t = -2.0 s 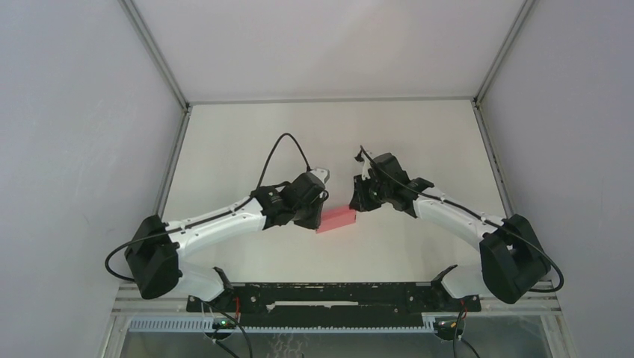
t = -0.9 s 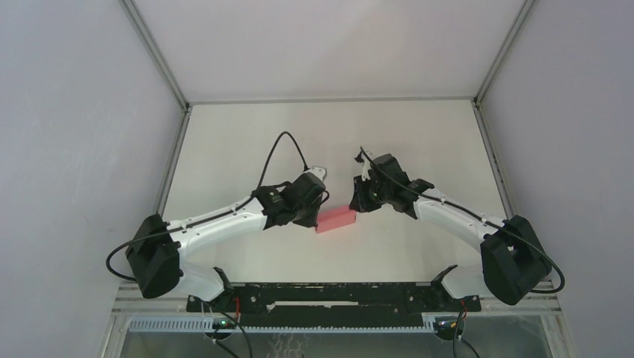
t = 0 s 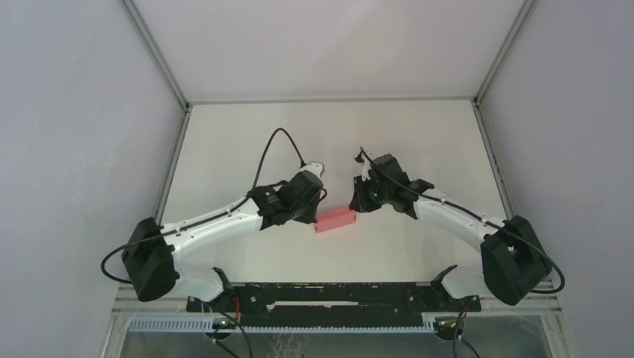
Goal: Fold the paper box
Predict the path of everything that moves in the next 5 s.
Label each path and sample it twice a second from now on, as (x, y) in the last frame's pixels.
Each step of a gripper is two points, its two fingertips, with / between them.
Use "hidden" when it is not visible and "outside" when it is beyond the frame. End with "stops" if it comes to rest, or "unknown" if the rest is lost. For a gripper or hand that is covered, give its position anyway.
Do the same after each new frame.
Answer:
robot's left gripper: (314, 214)/(314, 214) (319, 214)/(319, 214) (322, 217)/(322, 217) (325, 218)/(325, 218) (329, 216)/(329, 216) stops
robot's right gripper: (351, 207)/(354, 207) (351, 207)/(354, 206) (351, 208)/(354, 207) (353, 211)/(359, 209) (359, 212)/(366, 210) (368, 211)/(372, 210) (363, 206)/(363, 206) (363, 210)/(363, 210) (363, 204)/(363, 204) (362, 210)/(362, 210) (357, 209)/(357, 209)

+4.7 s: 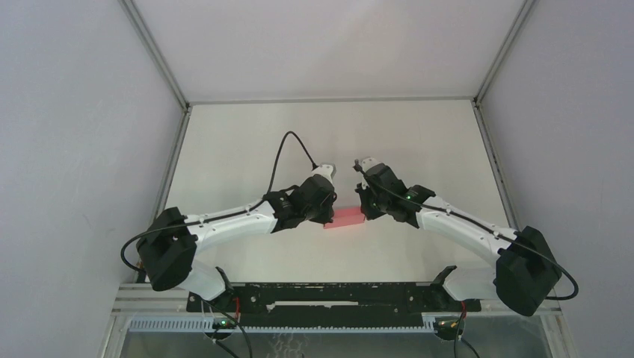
robot's left gripper: (333, 214)/(333, 214) (333, 214)/(333, 214) (335, 211)/(335, 211) (337, 209)/(337, 209) (332, 209)/(332, 209) (330, 208)/(330, 209) (330, 208)/(331, 208) (334, 208)/(334, 208) (334, 209)/(335, 209) (319, 236)/(320, 237) (299, 223)/(307, 224)
robot's right gripper: (363, 210)/(363, 210) (354, 213)/(354, 213) (356, 208)/(356, 208) (357, 207)/(358, 207) (356, 206)/(357, 206) (354, 202)/(356, 201) (356, 202)/(358, 202) (355, 202)/(357, 201) (355, 204)/(357, 204) (362, 243)/(364, 242) (361, 227)/(384, 223)

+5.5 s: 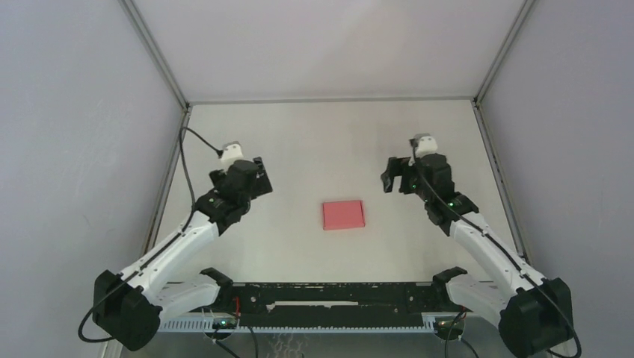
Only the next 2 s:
robot's left gripper: (235, 187)/(263, 179) (204, 185)/(231, 175) (199, 187)/(225, 177) (199, 177)/(225, 168) (195, 182)/(222, 172)
robot's right gripper: (384, 176)/(409, 173) (424, 175)/(450, 181) (418, 175)/(443, 179) (415, 173)/(441, 175) (417, 170)/(442, 171)

